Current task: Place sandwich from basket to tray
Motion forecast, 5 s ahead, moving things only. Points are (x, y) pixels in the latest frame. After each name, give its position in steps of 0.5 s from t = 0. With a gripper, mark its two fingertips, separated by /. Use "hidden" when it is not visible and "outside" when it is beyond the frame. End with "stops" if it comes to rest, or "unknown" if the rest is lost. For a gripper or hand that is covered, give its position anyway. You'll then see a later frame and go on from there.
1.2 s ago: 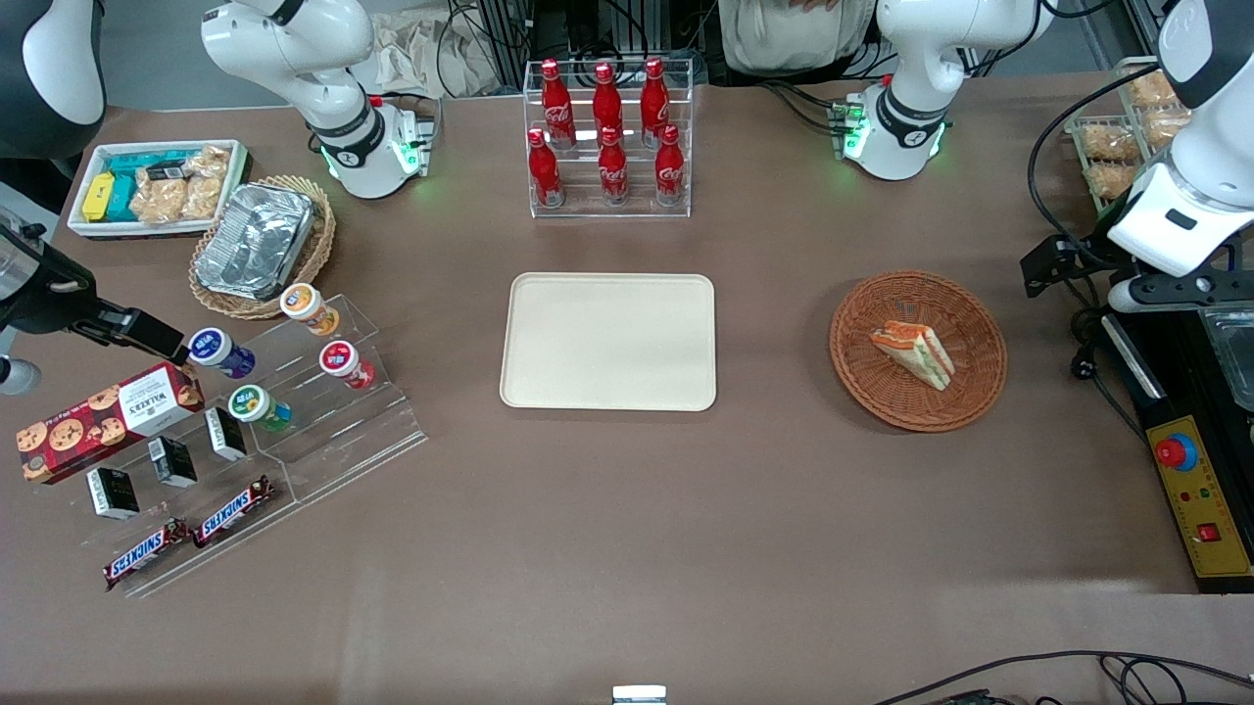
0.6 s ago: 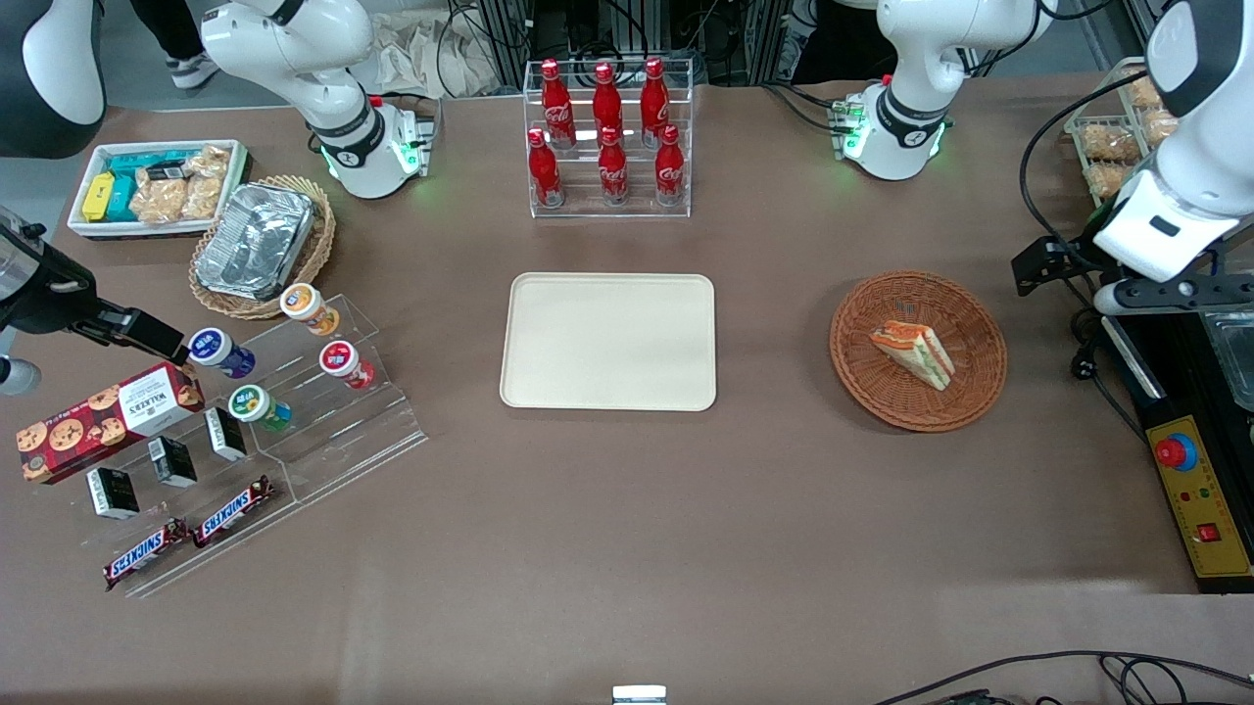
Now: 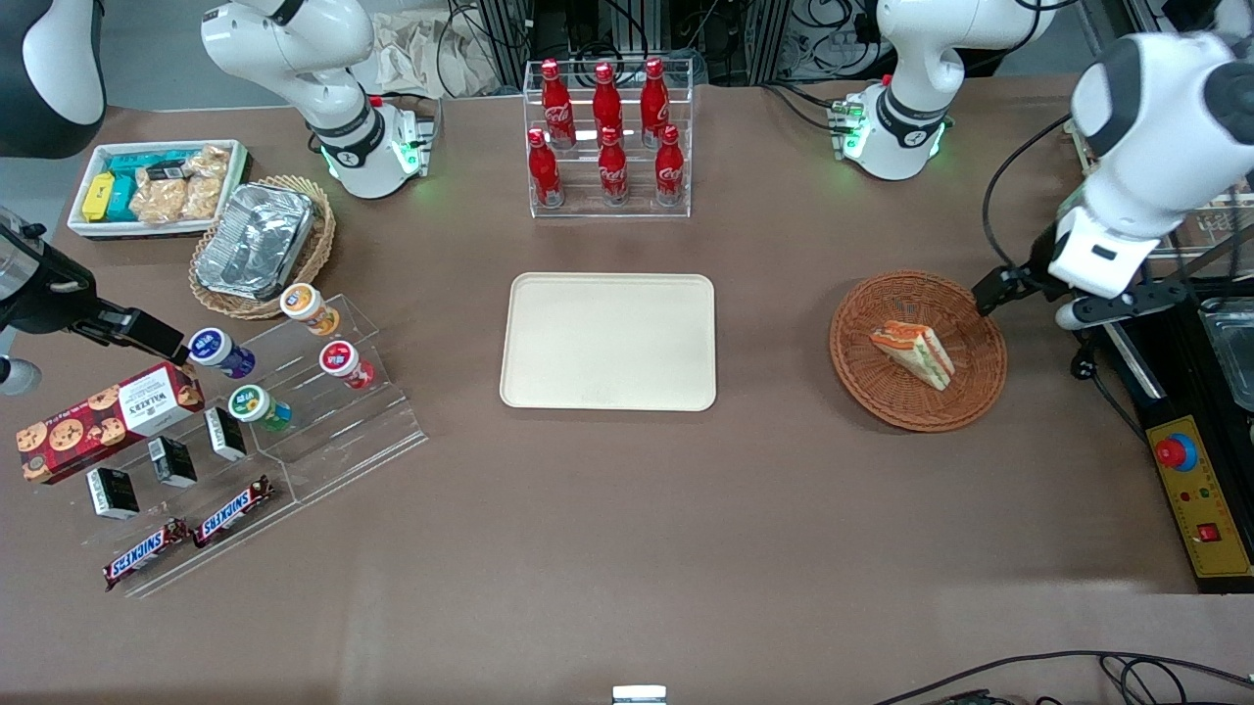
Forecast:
wrapped triangular sandwich: (915, 352) (915, 352) (915, 352) (918, 352) (921, 351) (956, 333) (1024, 297) (1018, 281) (944, 282) (852, 289) (759, 313)
gripper: (982, 311)/(1043, 298) (938, 331)/(979, 299) (917, 367)/(946, 327) (904, 364)/(930, 326) (909, 358)/(921, 341) (963, 327)/(972, 318) (1039, 279)/(1050, 274) (1042, 268)/(1054, 265) (969, 260)/(981, 259) (832, 253)/(844, 253) (748, 280)/(759, 281)

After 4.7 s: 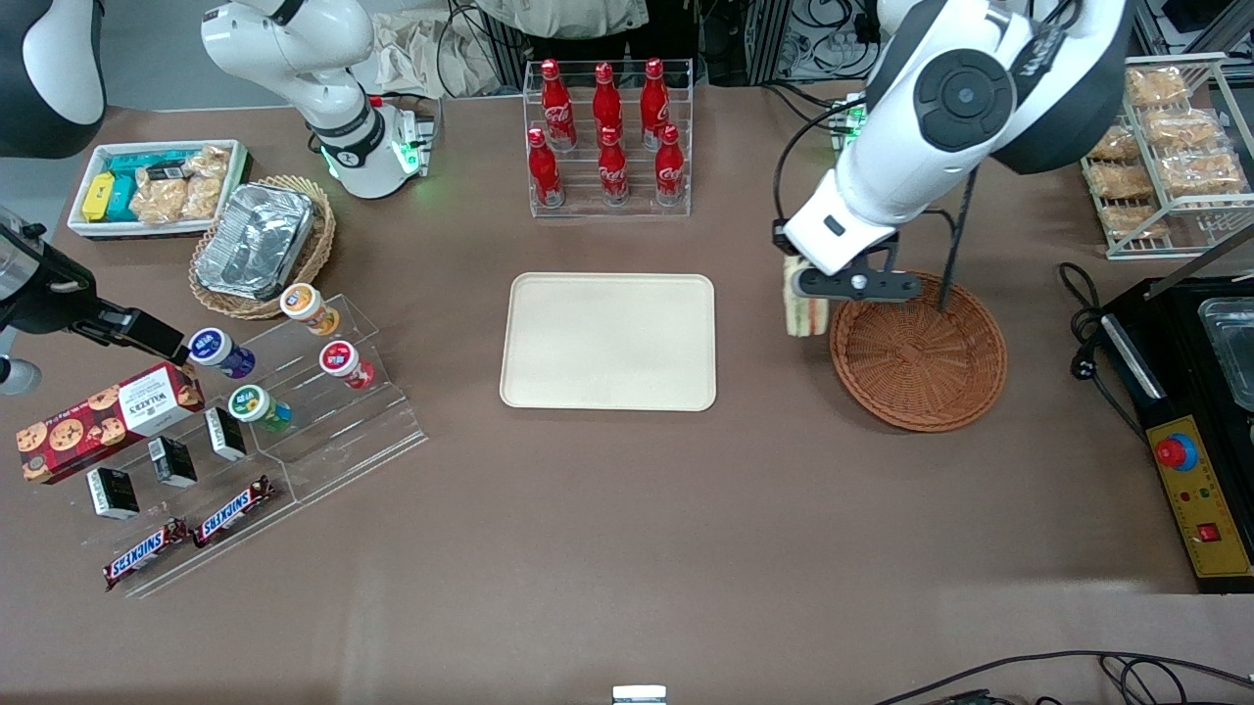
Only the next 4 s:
wrapped triangular sandwich: (805, 294) (723, 328) (684, 352) (678, 363) stops
gripper: (797, 260)/(809, 261) (712, 300)/(722, 302) (671, 324)/(680, 326) (671, 340)/(680, 342) (677, 349)/(694, 352) (674, 344)/(727, 349) (780, 324)/(846, 318) (877, 334)/(946, 317) (978, 321)/(1051, 317)

